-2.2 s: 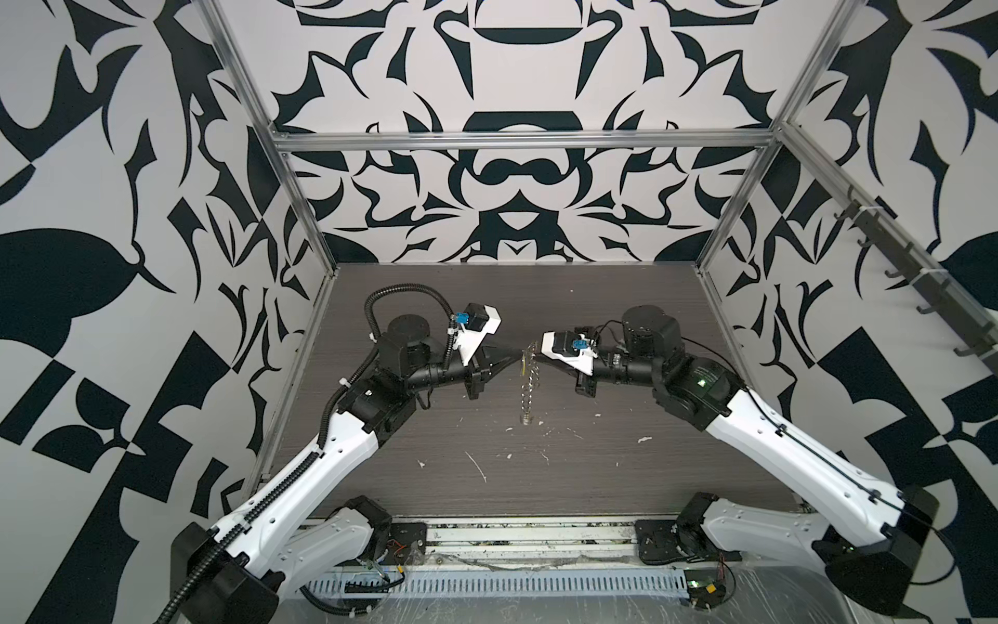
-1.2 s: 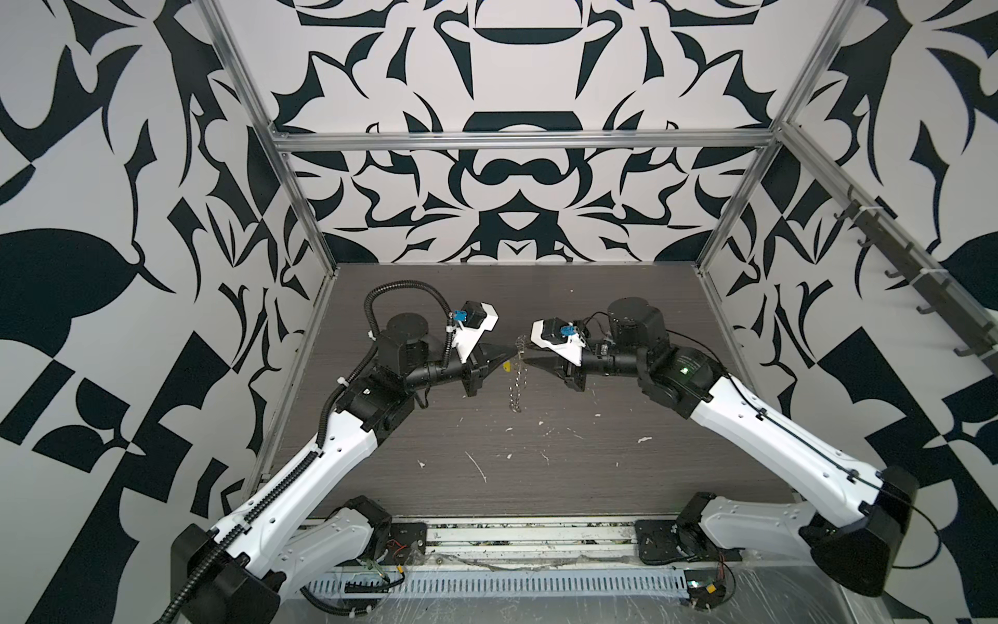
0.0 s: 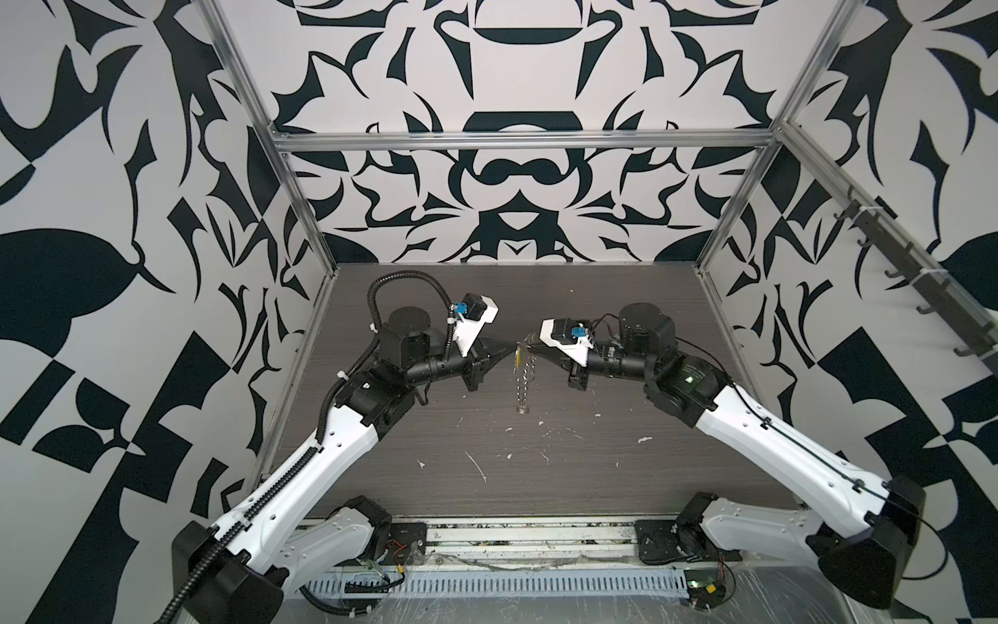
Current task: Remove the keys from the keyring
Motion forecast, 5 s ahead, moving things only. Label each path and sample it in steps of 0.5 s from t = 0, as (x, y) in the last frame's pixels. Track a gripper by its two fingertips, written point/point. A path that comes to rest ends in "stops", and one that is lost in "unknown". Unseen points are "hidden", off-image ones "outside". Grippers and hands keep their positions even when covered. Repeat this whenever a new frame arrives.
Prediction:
large metal keyring disc: (524, 376) (515, 376) (505, 356) (514, 362) (514, 357) (503, 346) (494, 349) (492, 354) (491, 357) (492, 357) (499, 354)
key with yellow head: (518, 354) (511, 346) hidden hidden hidden hidden hidden hidden hidden (499, 335) (499, 334)
robot's left gripper: (514, 344)/(514, 344) (509, 339)/(509, 340) (506, 333)/(506, 333) (506, 332)/(506, 333) (504, 323)/(504, 324) stops
robot's right gripper: (531, 348)/(531, 347) (525, 351)/(527, 345) (523, 352)/(528, 339) (516, 350)/(521, 336) (510, 344)/(517, 329) (510, 337)/(519, 323) (502, 346)/(510, 331) (500, 348)/(508, 333) (497, 345)/(505, 331) (500, 339)/(504, 332) (507, 332)/(512, 325)

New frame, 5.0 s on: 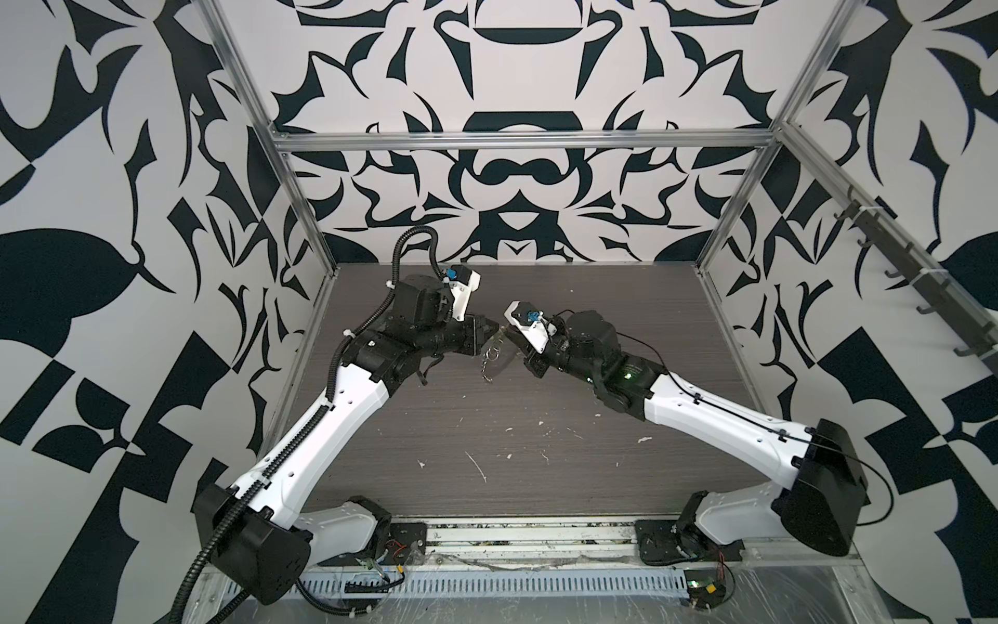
large metal keyring disc: (499, 354) (500, 357) (501, 359) (502, 356) (504, 354) (507, 347) (513, 345) (543, 362) (590, 385) (604, 402) (605, 401)
key with yellow head: (499, 334) (496, 337) (494, 339) (501, 339) (499, 335) (502, 334) (495, 331) (472, 340) hidden hidden (440, 392)
robot's left gripper: (498, 327)/(498, 327) (498, 327)/(498, 327) (498, 327)/(498, 327) (497, 327)/(498, 327) (495, 327)/(496, 327) (500, 326)/(500, 326) (489, 322)/(490, 322) (464, 335)/(464, 335) (437, 372)/(437, 372) (429, 390)/(429, 390) (425, 374)/(448, 368)
robot's right gripper: (507, 332)/(512, 325) (503, 331)/(509, 323) (502, 330)/(506, 323) (501, 331)/(502, 330) (511, 331)/(511, 330) (513, 325)/(514, 324) (519, 319)/(520, 319) (550, 337)/(551, 336) (598, 365)/(598, 364) (621, 382)/(621, 382) (621, 387)/(621, 387)

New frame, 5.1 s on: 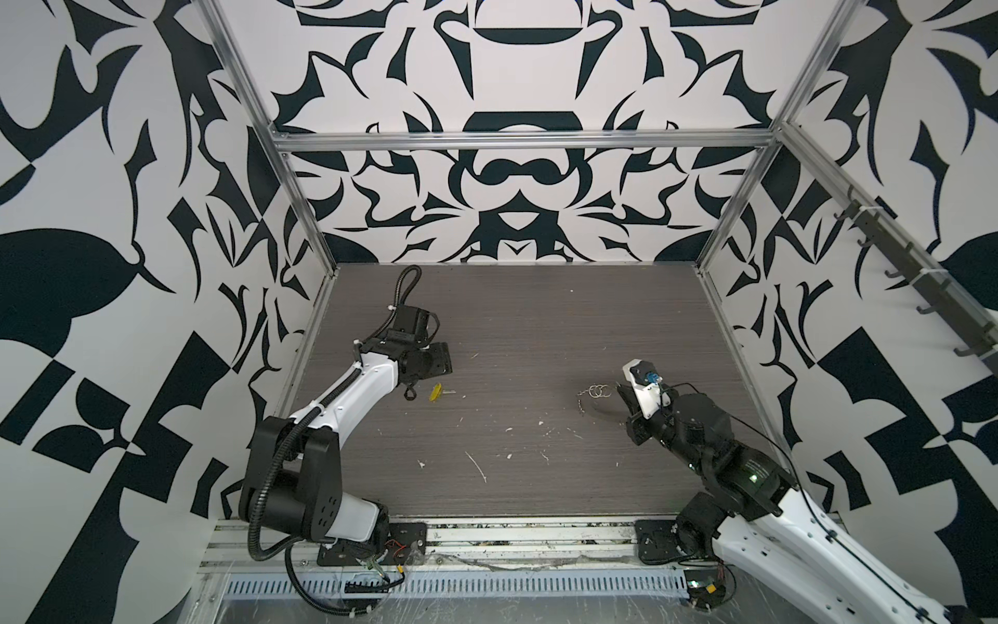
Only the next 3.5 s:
large metal keyring disc: (605, 401) (596, 408) (592, 399) (589, 390) stops
robot's left gripper: (423, 368)/(449, 362) (422, 362)/(450, 356) (423, 357)/(451, 351) (414, 356)/(451, 348) (386, 342)/(426, 339) (354, 346)/(397, 338) (353, 352)/(395, 345) (360, 354)/(399, 348)
robot's right gripper: (618, 388)/(618, 388) (611, 393)/(611, 393) (602, 370)/(603, 369) (583, 362)/(588, 359) (619, 355)/(659, 350) (628, 371)/(668, 371) (629, 360)/(669, 360) (630, 359)/(670, 360)

